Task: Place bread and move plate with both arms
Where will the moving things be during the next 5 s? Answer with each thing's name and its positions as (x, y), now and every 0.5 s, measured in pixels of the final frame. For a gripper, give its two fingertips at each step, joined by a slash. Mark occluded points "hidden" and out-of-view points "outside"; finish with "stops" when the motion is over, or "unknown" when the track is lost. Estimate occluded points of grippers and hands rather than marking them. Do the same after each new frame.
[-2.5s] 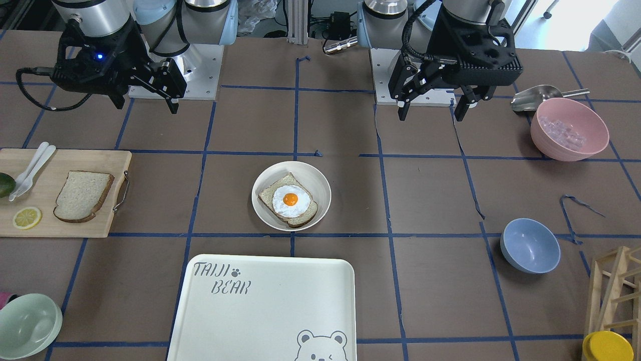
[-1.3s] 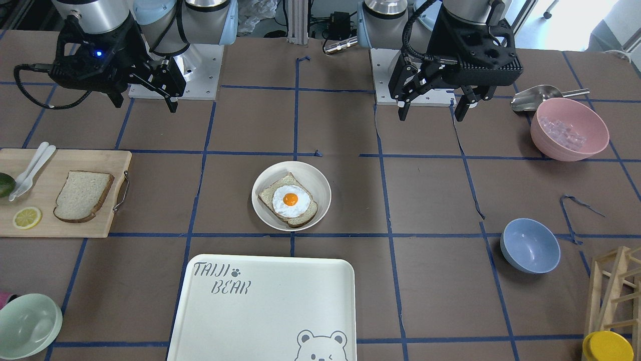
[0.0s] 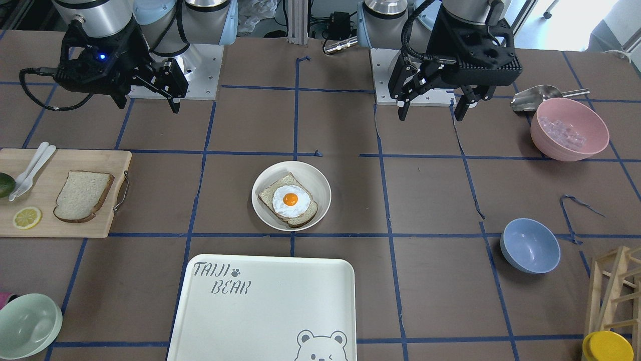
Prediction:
robot's left gripper: (455, 117)/(404, 116) (455, 117)/(404, 116) (455, 116)/(404, 114) (454, 117)/(403, 115) (452, 110)/(402, 108) (448, 115)/(399, 115) (433, 136)/(388, 137) (419, 143)/(378, 146) (410, 147)/(370, 151) (414, 146)/(372, 147) (420, 132)/(374, 129)
robot's right gripper: (176, 110)/(127, 106) (176, 112)/(127, 108) (178, 130)/(130, 127) (164, 161)/(120, 155) (136, 200)/(100, 191) (116, 210)/(89, 202) (105, 209)/(81, 202) (102, 210)/(79, 202) (102, 210)/(82, 203) (97, 206)/(94, 205) (93, 199)/(91, 198)

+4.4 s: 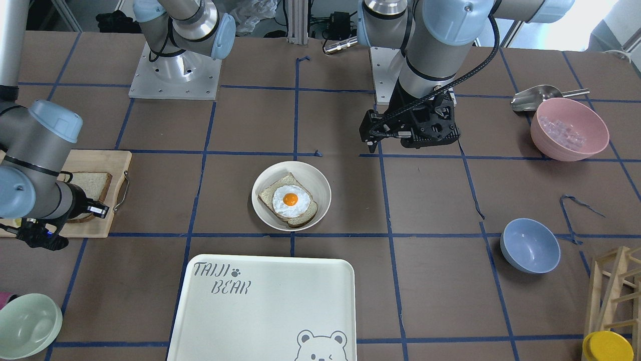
plain bread slice: (83, 196) (84, 191) (98, 185) (140, 176) (225, 174) (256, 178) (272, 184) (287, 191) stops
robot's left gripper: (412, 148)/(371, 151) (418, 134)/(373, 132) (425, 125)/(379, 124) (431, 119)/(385, 118) (432, 118)/(386, 118) (433, 118)/(386, 118) (433, 118)/(387, 118) (437, 120)/(392, 121) (430, 131)/(387, 133) (401, 161)/(363, 165) (366, 186)/(333, 191)
robot's right gripper: (99, 207)/(91, 204) (94, 203)/(92, 202) (94, 188)/(92, 187) (143, 175)/(142, 175) (230, 170)/(229, 170) (288, 176)/(287, 176) (297, 183)/(296, 182) (305, 194)/(295, 188) (309, 195)/(275, 182) (248, 185)/(203, 184) (203, 146)/(153, 150)

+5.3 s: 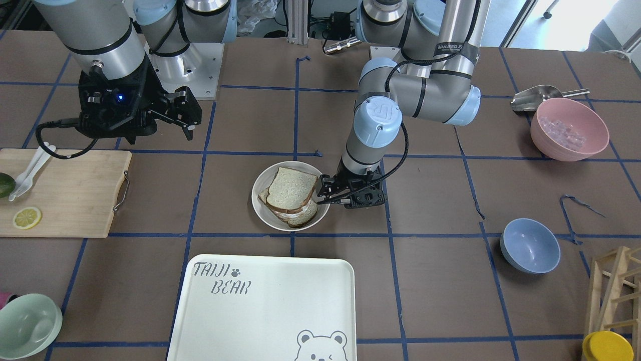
plain bread slice: (291, 190) (291, 190) (293, 200) (295, 211) (295, 231) (291, 263) (288, 285) (285, 302) stops
round white plate: (291, 196) (291, 196) (294, 206) (296, 218) (296, 238) (292, 272) (288, 294) (285, 311) stops
bread slice with fried egg: (288, 200) (288, 200) (291, 211) (294, 224) (295, 246) (290, 281) (286, 303) (283, 319) stops
robot's left gripper: (357, 200)/(324, 203) (344, 204)/(319, 206) (329, 206)/(326, 206) (328, 209)/(326, 209) (336, 228)/(334, 228) (334, 267)/(333, 267) (329, 300)/(327, 300) (328, 307)/(324, 308) (347, 286)/(317, 286) (385, 196)/(342, 196) (425, 126)/(377, 125)
robot's right gripper: (190, 137)/(138, 141) (182, 130)/(128, 133) (175, 134)/(120, 136) (160, 138)/(105, 139) (157, 138)/(102, 138) (154, 139)/(99, 139) (153, 140)/(97, 140) (153, 140)/(97, 139) (154, 137)/(99, 137) (156, 132)/(100, 132) (161, 127)/(106, 126)

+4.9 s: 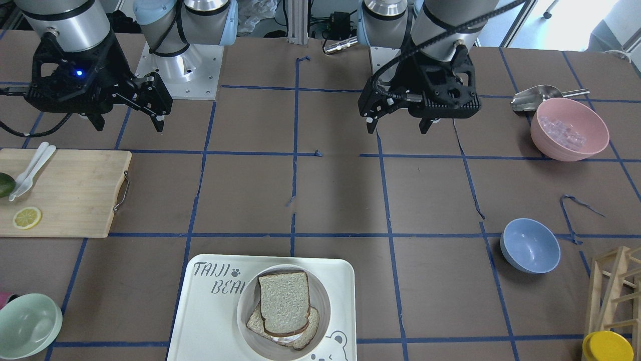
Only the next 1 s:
robot's left gripper: (419, 133)/(371, 131) (450, 120)/(399, 117) (460, 124)/(410, 119)

